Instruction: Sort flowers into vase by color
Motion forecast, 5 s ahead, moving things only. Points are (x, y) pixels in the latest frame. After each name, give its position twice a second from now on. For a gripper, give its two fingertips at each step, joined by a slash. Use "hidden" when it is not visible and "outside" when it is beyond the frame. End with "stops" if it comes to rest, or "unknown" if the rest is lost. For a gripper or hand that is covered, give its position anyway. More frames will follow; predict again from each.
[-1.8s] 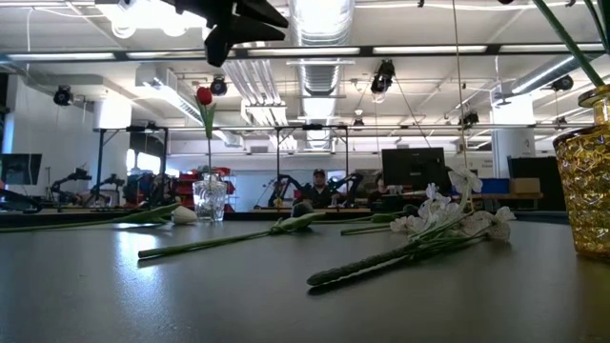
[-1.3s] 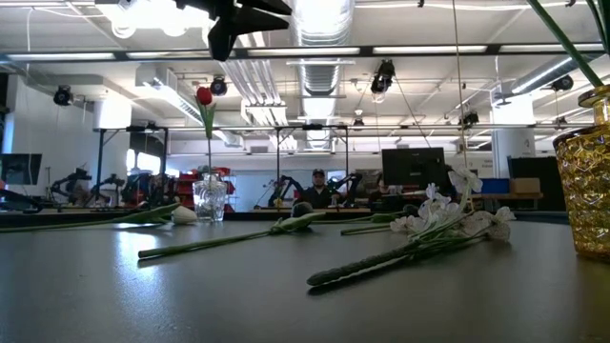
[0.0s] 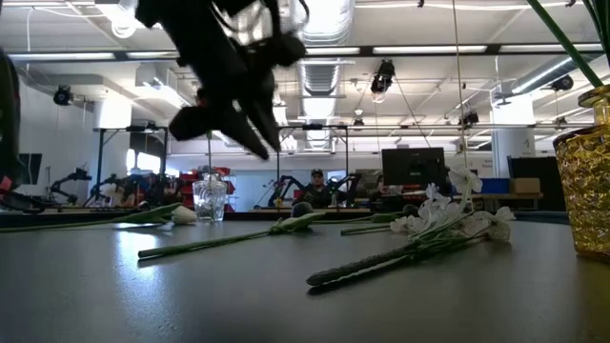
dark purple tulip: (244, 233) (244, 233) (236, 190) (226, 135) (217, 91) (212, 86) (207, 81) (211, 100) (215, 123) (215, 141) (217, 145)
left gripper: (266, 158)/(279, 151) (282, 197)/(300, 193) (273, 160)/(288, 156) (257, 105)/(267, 100) (241, 59)/(247, 54) (222, 52)/(228, 49) (203, 46)/(209, 44) (209, 62)/(215, 60) (212, 83)/(219, 82) (208, 100)/(222, 99) (214, 95)/(233, 93)

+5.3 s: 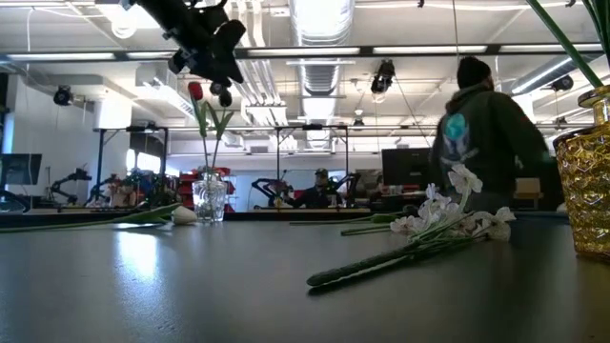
white flower bunch: (429, 235) (429, 235) (429, 235) (429, 235) (429, 235) (503, 244) stops
left gripper: (227, 87)/(241, 82) (265, 108)/(281, 96) (303, 129)/(322, 110) (341, 151)/(362, 124) (371, 236)/(419, 219) (407, 246)/(468, 246) (338, 240)/(371, 249) (293, 233)/(315, 238) (248, 225)/(259, 228) (263, 196)/(272, 189) (357, 154)/(378, 131)

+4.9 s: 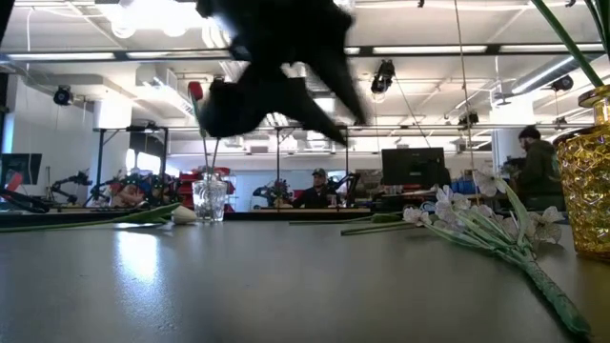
white flower bunch: (502, 243) (500, 241) (497, 239) (443, 234) (378, 215) (316, 181) (272, 130) (255, 93) hidden hidden hidden
left gripper: (347, 146)/(365, 123) (399, 185)/(428, 162) (450, 224)/(491, 201) (445, 237)/(467, 227) (390, 218)/(398, 218) (328, 180)/(335, 179) (290, 124)/(296, 121) (277, 86)/(283, 82) outside outside outside

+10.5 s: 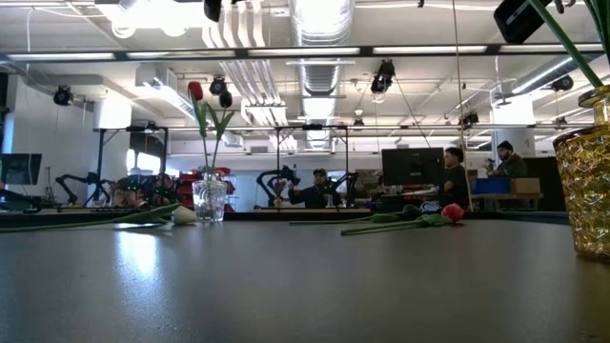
white flower bunch: hidden hidden hidden (577, 40) (547, 46) (524, 50) (529, 49) (541, 47) (548, 46) stops
right gripper: outside outside outside (576, 19)/(587, 13) (576, 41)/(593, 30) (578, 46)/(601, 29) (578, 47)/(605, 24) (580, 44)/(607, 16) (581, 43)/(608, 11) outside outside

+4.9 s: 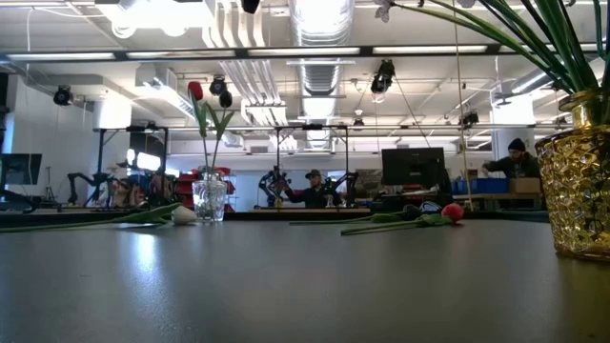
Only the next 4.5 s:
pinkish-red tulip: (412, 223) (412, 223) (412, 223) (412, 223) (412, 223) (412, 223) (412, 223) (412, 223) (409, 222) (394, 218)
left gripper: outside (309, 25)/(312, 22) (317, 82)/(321, 77) (345, 114)/(351, 109) (373, 147)/(380, 140) (400, 179)/(410, 171) (426, 203)/(448, 201) (416, 217)/(434, 212) (411, 220)/(428, 219) (405, 217)/(412, 215)

